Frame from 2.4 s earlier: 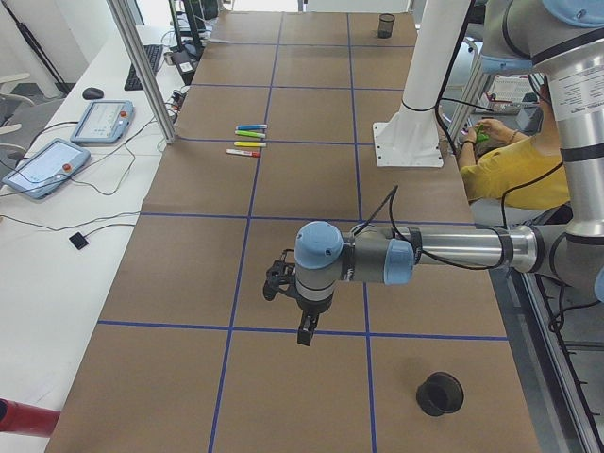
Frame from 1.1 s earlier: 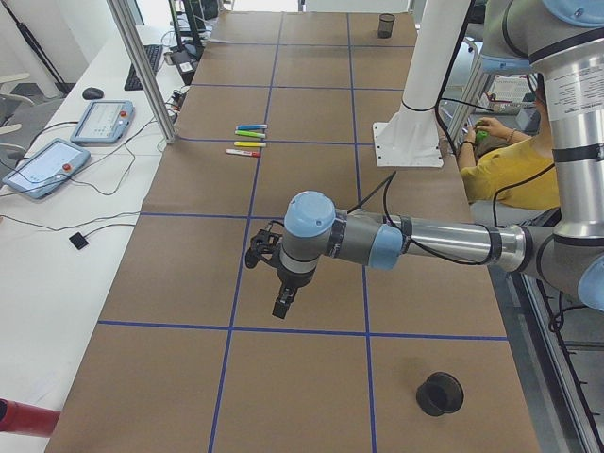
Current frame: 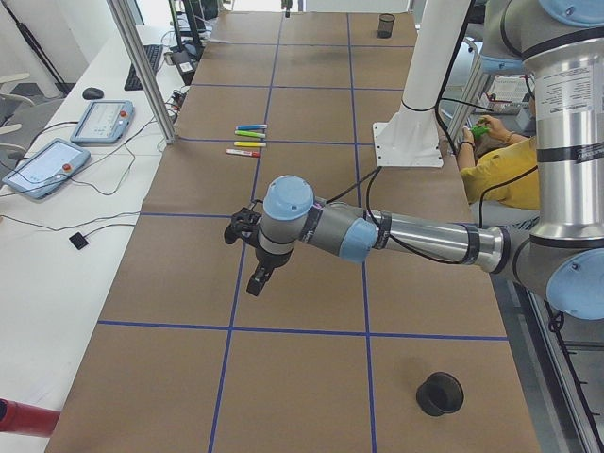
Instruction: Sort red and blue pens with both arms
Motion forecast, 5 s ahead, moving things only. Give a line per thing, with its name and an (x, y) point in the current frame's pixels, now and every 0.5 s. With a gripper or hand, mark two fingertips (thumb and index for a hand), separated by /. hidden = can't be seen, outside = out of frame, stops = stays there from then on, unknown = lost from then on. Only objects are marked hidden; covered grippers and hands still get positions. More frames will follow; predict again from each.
hand on the right: (482, 126)/(478, 120) outside outside outside (488, 123)/(485, 114) (489, 122)/(484, 115) (488, 123)/(483, 117) (485, 126)/(480, 120) (483, 129)/(478, 123) (496, 121)/(492, 112) (513, 110)/(511, 98)
robot's left gripper: (256, 289)/(274, 262) (248, 247)/(263, 222) (248, 209)/(260, 187) (247, 188)/(257, 169) (247, 170)/(255, 153) (249, 163)/(255, 148) (253, 163)/(258, 151) (256, 160)/(260, 151) stops
robot's right gripper: (289, 20)/(284, 13) (282, 36)/(277, 29) (278, 56)/(274, 48) (277, 66)/(274, 58) stops

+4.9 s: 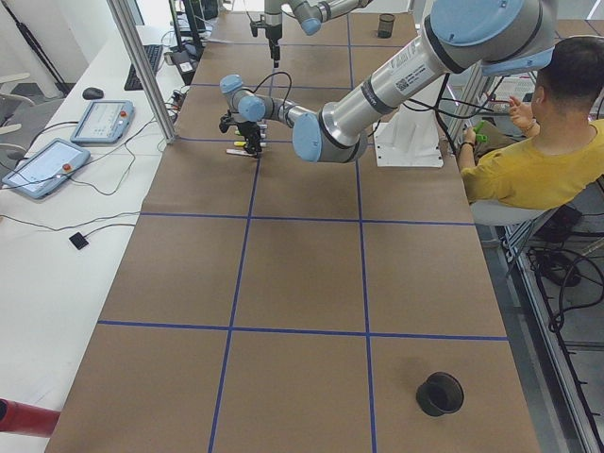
white marker with red cap: (243, 153) (243, 153) (243, 153) (243, 153) (244, 146) (245, 140) (257, 140) (275, 151) (306, 190) (341, 231) (382, 276)
hand on the left: (474, 131)/(470, 127) (478, 134)/(474, 130) (482, 137)/(479, 132) (483, 140)/(480, 134) (483, 139)/(480, 134) (482, 139)/(479, 133) (482, 139)/(479, 134) (481, 140)/(478, 134) outside outside outside
hand on the right: (512, 109)/(510, 97) (514, 112)/(515, 101) (516, 115)/(520, 104) (516, 113)/(524, 97) (511, 114)/(514, 100) (506, 115)/(504, 103) (497, 124)/(493, 117) (491, 132)/(483, 128) outside outside outside
robot's left gripper: (258, 159)/(260, 153) (259, 158)/(261, 152) (259, 157)/(261, 153) (259, 158)/(261, 154) (260, 157)/(261, 154) (260, 147)/(261, 144) (272, 142)/(273, 138) (295, 152)/(296, 148) (324, 189)/(327, 185) (363, 243)/(366, 239) (414, 291)/(417, 286)

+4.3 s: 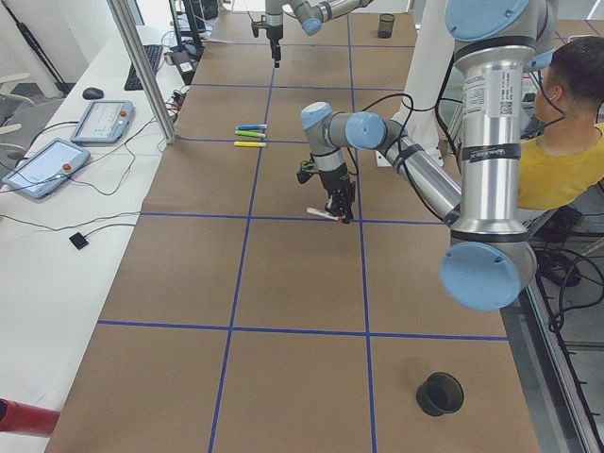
white marker with red cap: (327, 215) (368, 261) (409, 306) (429, 339) (443, 370) (455, 386) (461, 385) (467, 392) (457, 392) (439, 389) (436, 388)
hand on the right: outside outside (491, 134)/(485, 129) (487, 134)/(479, 128) (482, 133)/(472, 127) (479, 133)/(466, 126) (478, 132)/(465, 126) (478, 131)/(464, 126) (478, 130)/(465, 124) stops
robot's left gripper: (347, 224)/(350, 220) (397, 276)/(400, 271) (444, 321)/(447, 316) (469, 360)/(472, 354) (478, 390)/(481, 383) (486, 392)/(488, 385) (492, 390)/(494, 383) (500, 404)/(502, 397) (501, 404)/(504, 397) (493, 414)/(503, 380) (481, 396)/(493, 361)

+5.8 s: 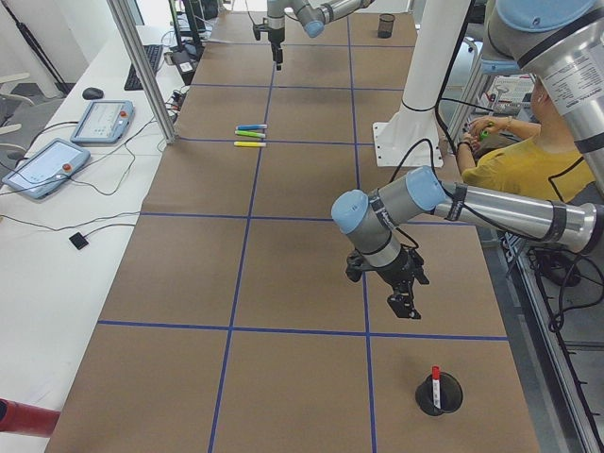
green handheld tool: (482, 135) (486, 141) (490, 147) (487, 146) (489, 145) (492, 144) (494, 143) stops
hand on the right: (480, 130)/(471, 129) (482, 135)/(472, 136) (484, 140)/(474, 142) (483, 138)/(473, 138) (485, 140)/(474, 138) (487, 142)/(477, 140) (488, 143)/(478, 140) (489, 142)/(480, 139) stops
robot's left gripper: (420, 318)/(428, 286) (366, 312)/(376, 280) (323, 330)/(331, 296) (310, 325)/(315, 290) (311, 325)/(315, 291) stops
robot's right gripper: (280, 72)/(277, 63) (280, 73)/(276, 64) (279, 75)/(275, 67) (272, 90)/(272, 81) (259, 110)/(262, 99) (255, 121)/(259, 109) (260, 127)/(262, 118) (264, 129)/(265, 123) stops

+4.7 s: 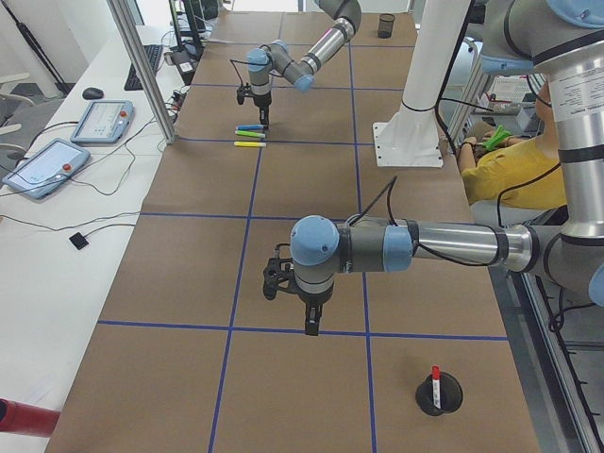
blue marker: (251, 127) (252, 120) (253, 113) (254, 105) (266, 82) (278, 58) (290, 35) (318, 19) (342, 13) (365, 6) (389, 0)
green handheld tool: (496, 139) (494, 140) (491, 142) (489, 144) (485, 146) (482, 149) (478, 151) (475, 151) stops
hand on the left: (480, 145)/(474, 139) (480, 144)/(475, 138) (480, 143)/(476, 137) (480, 142)/(477, 137) (479, 141)/(476, 136) (478, 140)/(475, 134) (477, 139)/(475, 133) (477, 137)/(474, 131) (475, 136)/(473, 130) stops
robot's left gripper: (313, 328)/(317, 293) (314, 328)/(318, 293) (314, 328)/(318, 293) (314, 328)/(318, 293) (313, 328)/(317, 293) (312, 326)/(317, 291) (312, 325)/(317, 291) (313, 327)/(318, 293) (317, 329)/(323, 295) (323, 333)/(329, 298) (322, 332)/(328, 298)
robot's right gripper: (267, 131)/(268, 126) (267, 130)/(268, 127) (267, 127)/(267, 125) (271, 108)/(271, 106) (279, 77)/(279, 75) (294, 51)/(293, 49) (311, 27)/(310, 26) (344, 7)/(342, 6) outside outside outside

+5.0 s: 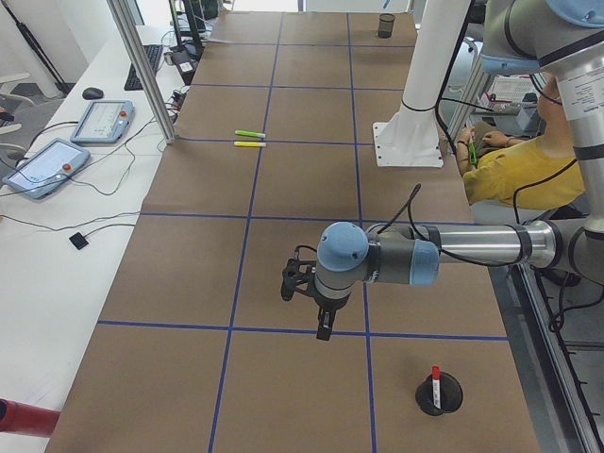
blue marker: (389, 0) (391, 2) (393, 4) (394, 6) (394, 8) (391, 14) (388, 19) (386, 24) stops
green handheld tool: (472, 151) (475, 149) (478, 147) (480, 148) (479, 153) (482, 149) (485, 145) (486, 145) (479, 152) stops
hand on the right: (490, 143)/(483, 138) (490, 143)/(483, 137) (490, 143)/(483, 137) (497, 135)/(490, 131) (511, 117)/(505, 117) (500, 121)/(494, 119) (490, 124)/(482, 121) (482, 131)/(474, 125) (484, 142)/(475, 136) stops
robot's right gripper: outside outside outside outside outside outside outside (365, 5)/(353, 1) (337, 13)/(326, 7) (310, 8)/outside (304, 9)/outside

